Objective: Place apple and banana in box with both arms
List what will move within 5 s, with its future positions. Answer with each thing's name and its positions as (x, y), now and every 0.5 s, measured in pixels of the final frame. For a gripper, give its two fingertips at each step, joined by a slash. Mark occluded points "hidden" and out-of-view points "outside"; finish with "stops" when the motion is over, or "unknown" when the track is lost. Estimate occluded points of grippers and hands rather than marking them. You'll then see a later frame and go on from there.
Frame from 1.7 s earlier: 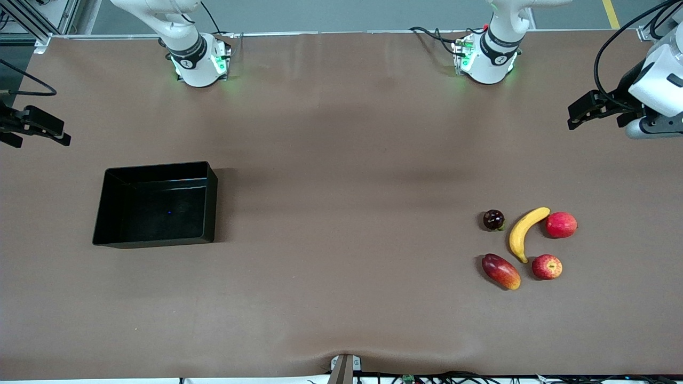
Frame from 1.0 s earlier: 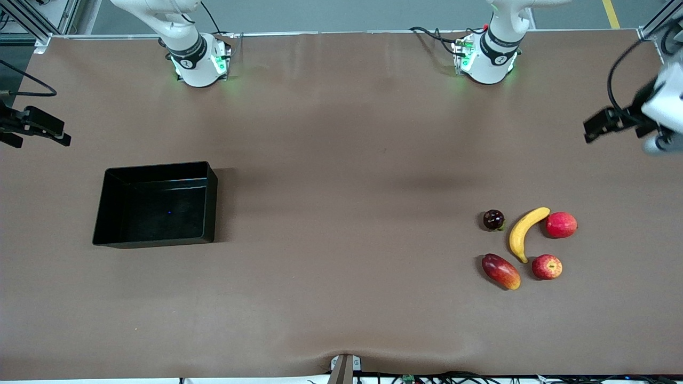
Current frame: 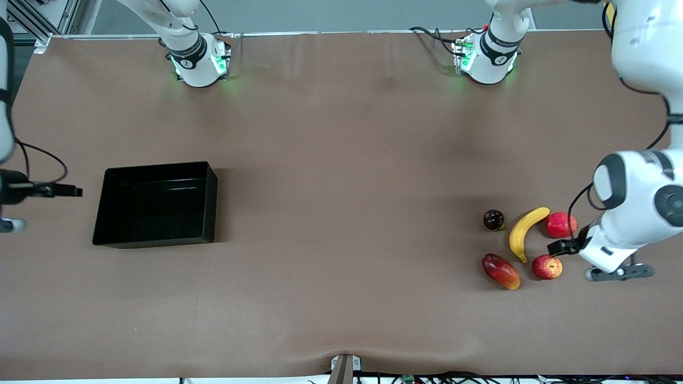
black box: (156, 205) (156, 203) (156, 201) (157, 198) (223, 198) (289, 197) (325, 193) (358, 189) (366, 188) stops
red-yellow apple: (547, 267) (549, 270) (550, 274) (552, 277) (552, 246) (552, 215) (496, 195) (433, 177) hidden hidden hidden
robot's left gripper: (553, 254)/(587, 251) (535, 259)/(566, 257) (531, 268)/(560, 266) (543, 278)/(568, 278) (556, 254)/(585, 256) (543, 212)/(572, 212) (481, 187)/(507, 184) (417, 172)/(441, 167) (386, 171)/(407, 166) (384, 178)/(404, 173) (380, 179)/(405, 172)
robot's right gripper: (46, 192)/(78, 192) (70, 214)/(97, 210) (99, 208)/(104, 208) (106, 202)/(108, 202) (157, 202)/(159, 202) (234, 196)/(235, 196) (299, 184)/(301, 184) (314, 190)/(317, 190) (260, 198)/(287, 199) (149, 197)/(187, 204) (24, 171)/(65, 175)

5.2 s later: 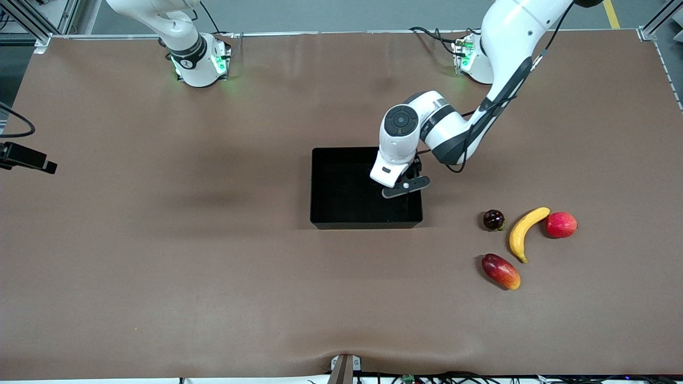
yellow banana: (523, 231) (523, 231) (523, 231) (523, 231) (523, 231) (523, 231) (523, 234) (522, 236) (509, 221) (484, 210) (450, 203)
robot's left gripper: (380, 184)/(407, 176) (420, 194)/(453, 183) (490, 215)/(525, 209) (506, 222)/(538, 226) (510, 224)/(540, 236) (511, 223)/(538, 236) (516, 228)/(527, 234) (517, 228)/(528, 234) (508, 209)/(521, 215) (467, 199)/(481, 202) (438, 196)/(452, 198)
robot's right gripper: (13, 165)/(53, 169) (34, 159)/(73, 159) (34, 158)/(74, 158) (30, 156)/(71, 156) (32, 148)/(73, 148) stops

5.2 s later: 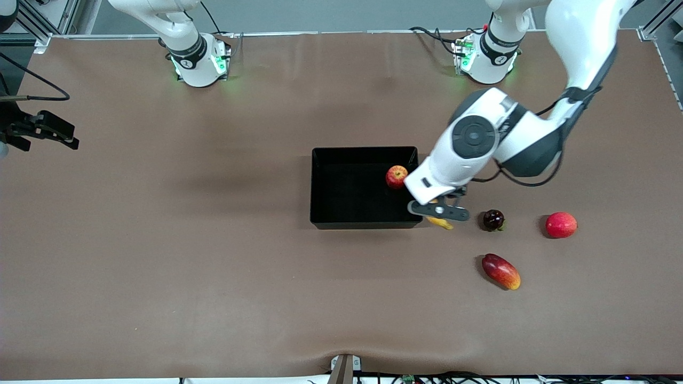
yellow banana: (438, 201) (393, 197) (355, 195) (348, 196) (349, 196) hidden (349, 197) stops
robot's left gripper: (423, 194)/(436, 196) (375, 193)/(388, 195) (337, 194)/(349, 195) (335, 197)/(346, 198) (337, 200)/(350, 202) (365, 221)/(397, 225) (483, 219)/(527, 221) (552, 195)/(599, 194) (573, 151)/(623, 149) (580, 122)/(630, 120) (578, 124)/(627, 122)
robot's right gripper: (30, 147)/(75, 145) (29, 147)/(74, 145) (29, 147)/(74, 145) (28, 146)/(73, 145) (25, 146)/(71, 145) (25, 146)/(70, 145) (25, 146)/(70, 145) (31, 147)/(76, 146) (54, 148)/(99, 143) (43, 131)/(89, 126) (42, 131)/(88, 126)

